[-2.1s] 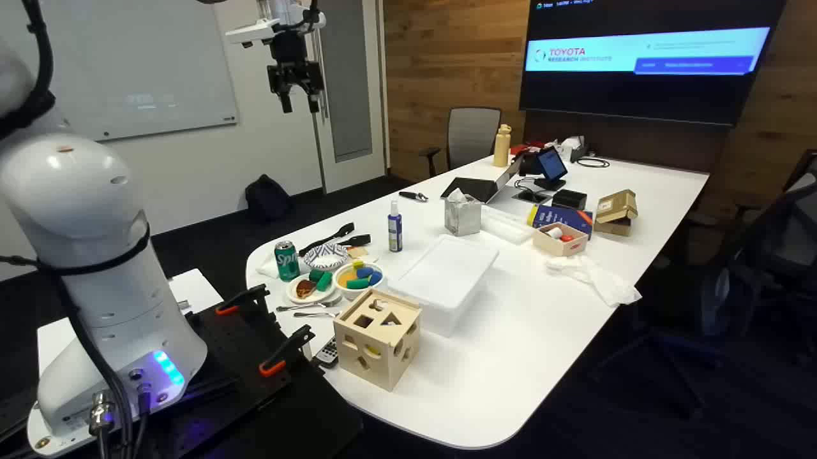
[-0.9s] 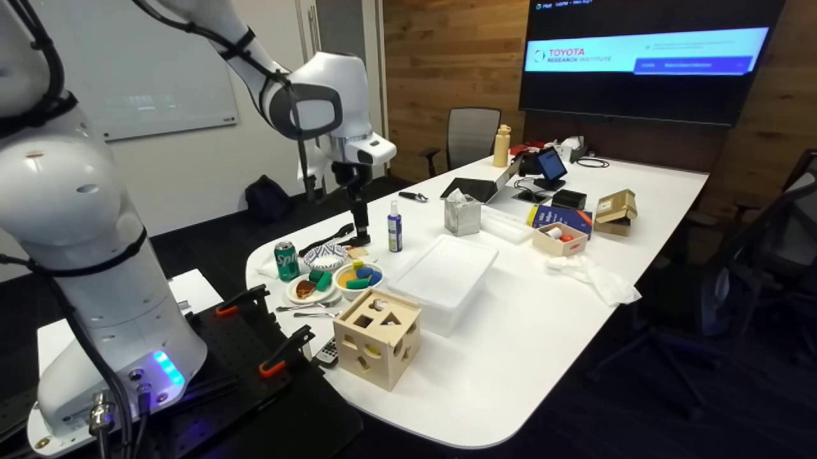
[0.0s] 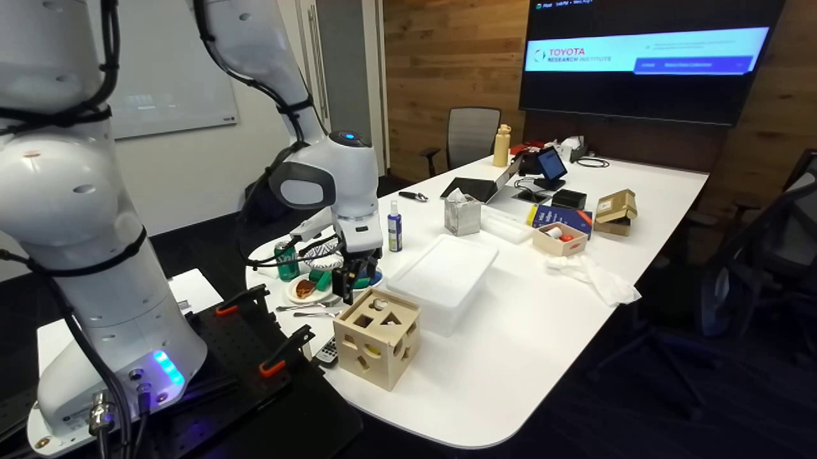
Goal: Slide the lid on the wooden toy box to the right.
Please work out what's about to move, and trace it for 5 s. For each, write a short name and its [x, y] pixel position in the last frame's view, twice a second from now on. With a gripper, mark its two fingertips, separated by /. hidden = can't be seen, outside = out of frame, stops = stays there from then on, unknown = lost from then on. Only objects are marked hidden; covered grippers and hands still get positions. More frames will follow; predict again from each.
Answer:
wooden shape-sorter box: [378, 339] [378, 339] [378, 339] [378, 339] [378, 339] [381, 340] [389, 344] [398, 348] [405, 352] [411, 357] [410, 347]
wooden lid with shape holes: [379, 316] [379, 316] [379, 316] [379, 316] [379, 316] [382, 317] [391, 321] [399, 325] [407, 329] [412, 333] [412, 324]
gripper: [350, 303]/[371, 279] [352, 307]/[375, 283] [358, 315]/[382, 293] [355, 319]/[381, 297] [355, 322]/[381, 301] [356, 324]/[382, 302] [361, 328]/[388, 306] [376, 333]/[401, 310] [385, 336]/[411, 314] [392, 340]/[419, 319] [396, 336]/[421, 315]

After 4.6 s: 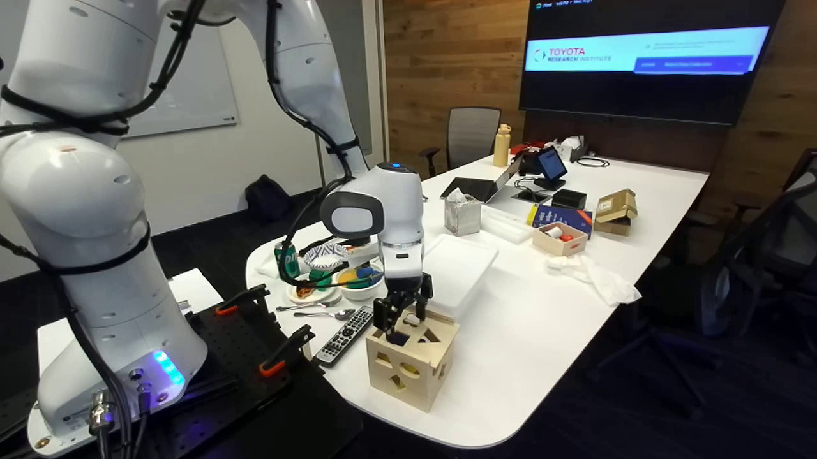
wooden shape-sorter box: [412, 358] [410, 344] [405, 331] [393, 326] [389, 327] stops
wooden lid with shape holes: [414, 334] [412, 321] [408, 309] [395, 305] [391, 305] stops
gripper: [393, 341]/[420, 319] [396, 331]/[420, 310] [384, 316]/[406, 295] [364, 311]/[388, 289] [364, 312]/[389, 291] [366, 315]/[392, 296] [374, 317]/[401, 300] [377, 314]/[405, 297] [360, 302]/[393, 286] [360, 292]/[393, 278] [363, 305]/[398, 291]

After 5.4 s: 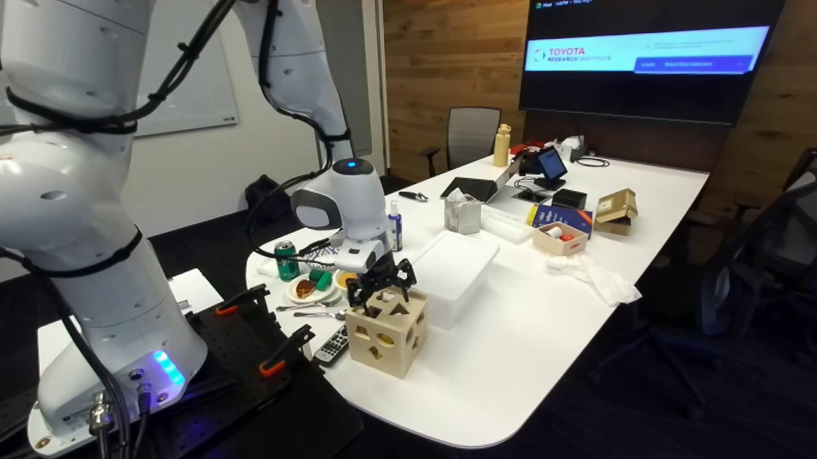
wooden shape-sorter box: [387, 330] [389, 330] [392, 331] [396, 331] [397, 331] [397, 331] [398, 331] stops
wooden lid with shape holes: [388, 307] [390, 307] [394, 308] [397, 309] [399, 309] [403, 309] [409, 309] [417, 311] [425, 312] stops
gripper: [369, 315]/[404, 301] [373, 319]/[407, 304] [378, 322]/[413, 306] [384, 323]/[419, 306] [395, 319]/[428, 301] [399, 325]/[432, 308] [404, 328]/[439, 311] [411, 330]/[446, 312] [417, 330]/[452, 312] [425, 326]/[459, 308] [423, 320]/[457, 304]

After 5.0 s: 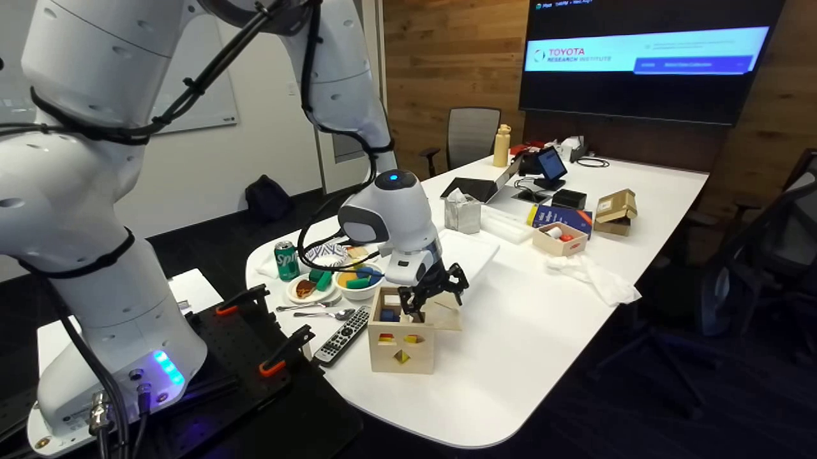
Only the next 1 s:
gripper: [423, 320]/[457, 304] [415, 318]/[450, 301] [382, 272]/[413, 250]

